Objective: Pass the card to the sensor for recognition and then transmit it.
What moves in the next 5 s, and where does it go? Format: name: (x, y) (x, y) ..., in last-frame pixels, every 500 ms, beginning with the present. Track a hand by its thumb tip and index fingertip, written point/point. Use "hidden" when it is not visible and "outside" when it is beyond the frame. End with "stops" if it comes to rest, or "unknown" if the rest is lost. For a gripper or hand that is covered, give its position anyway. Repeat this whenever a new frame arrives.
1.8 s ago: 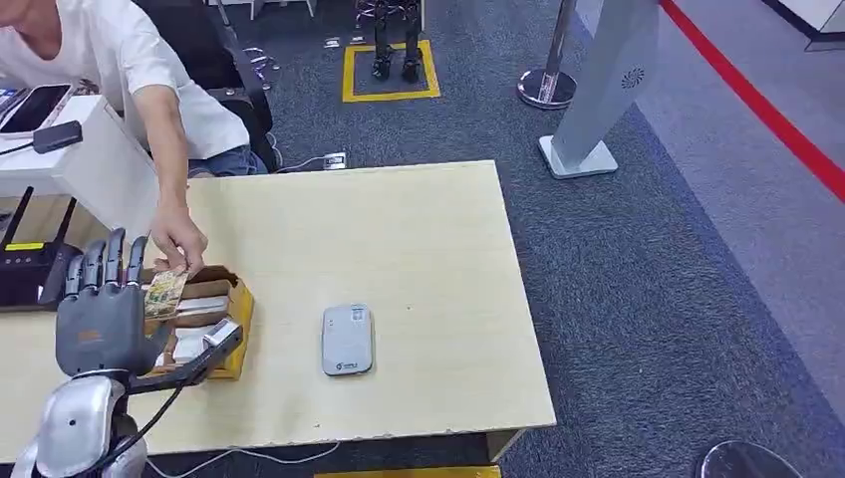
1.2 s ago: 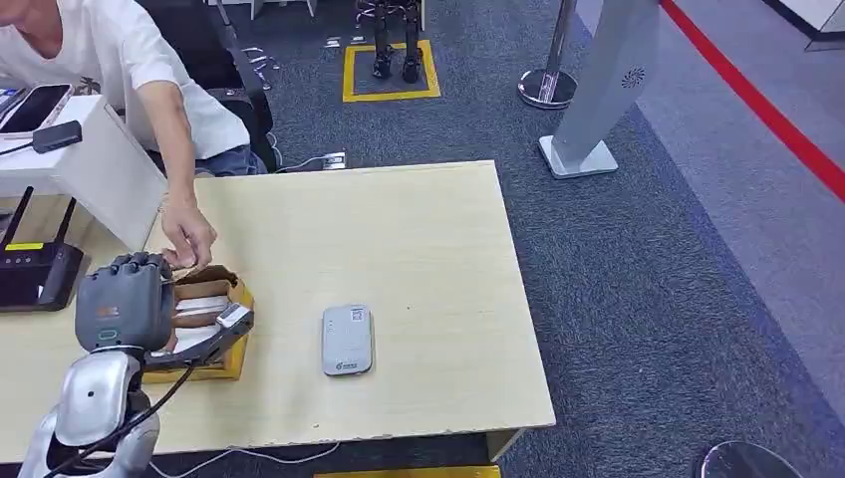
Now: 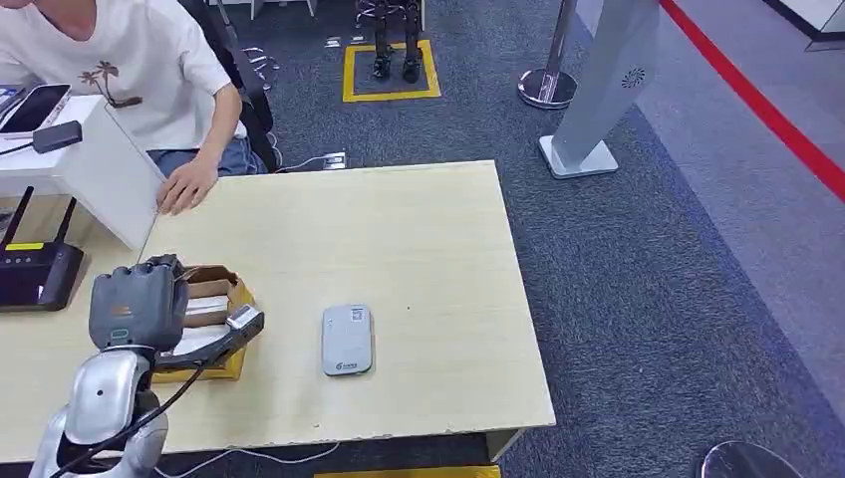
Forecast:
yellow patterned card: (176, 276) (239, 280) (303, 285) hidden hidden (329, 298) hidden (141, 151) (139, 149) (136, 147) hidden
left robot hand: (180, 284)/(174, 260) (242, 288)/(238, 264) (305, 293)/(302, 268) (342, 306)/(338, 282) (361, 325)/(357, 303) (338, 310)/(333, 287) (222, 214)/(213, 191) (153, 168)/(140, 142) (143, 165)/(118, 121) (144, 168)/(104, 105) (171, 171)/(96, 89)
human hand on the right: (158, 197)/(162, 211) (161, 196)/(165, 210) (163, 196)/(168, 209) (164, 195)/(169, 209) (165, 195)/(170, 210) (165, 195)/(170, 210) (184, 182)/(191, 193) (151, 150)/(159, 163) (139, 138)/(148, 152) (136, 132)/(146, 145) (170, 174)/(177, 188)

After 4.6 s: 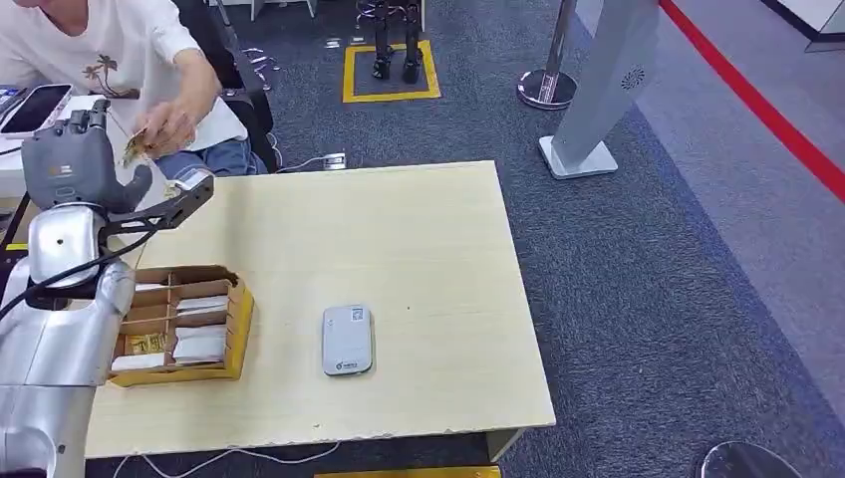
yellow patterned card: (136, 147) hidden hidden hidden hidden (173, 198) stops
left robot hand: (144, 169)/(102, 102) (176, 173)/(102, 93) (208, 204)/(144, 125) (231, 275)/(191, 190) (219, 360)/(209, 274) (201, 430)/(213, 341) (175, 461)/(197, 369) (168, 430)/(190, 341) (171, 420)/(191, 334) (177, 388)/(191, 305) (190, 371)/(203, 290)
human hand on the right: (136, 131)/(145, 144) (169, 176)/(176, 189) (168, 183)/(175, 199) stops

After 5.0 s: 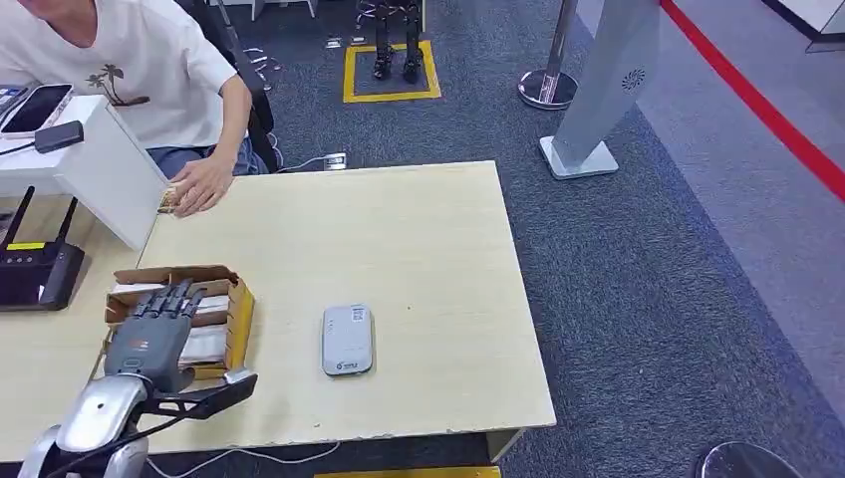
pale patterned card: hidden hidden hidden hidden (193, 325) (176, 320) (124, 292) (104, 218) (129, 188) hidden (172, 193)
left robot hand: (190, 371)/(203, 290) (202, 375)/(215, 293) (204, 363)/(213, 313) (205, 350)/(210, 325) (202, 330)/(203, 308) (184, 325)/(186, 304) (133, 296)/(132, 276) (110, 225)/(107, 204) (135, 194)/(132, 174) (152, 213)/(153, 133) (189, 207)/(153, 127)
human hand on the right: (170, 181)/(170, 203) (170, 181)/(172, 203) (171, 181)/(172, 203) (172, 181)/(173, 203) (172, 181)/(173, 202) (170, 173)/(177, 197) (166, 184)/(178, 199) (122, 183)/(125, 196) (136, 181)/(139, 193) (149, 145)/(150, 160) (166, 184)/(182, 189)

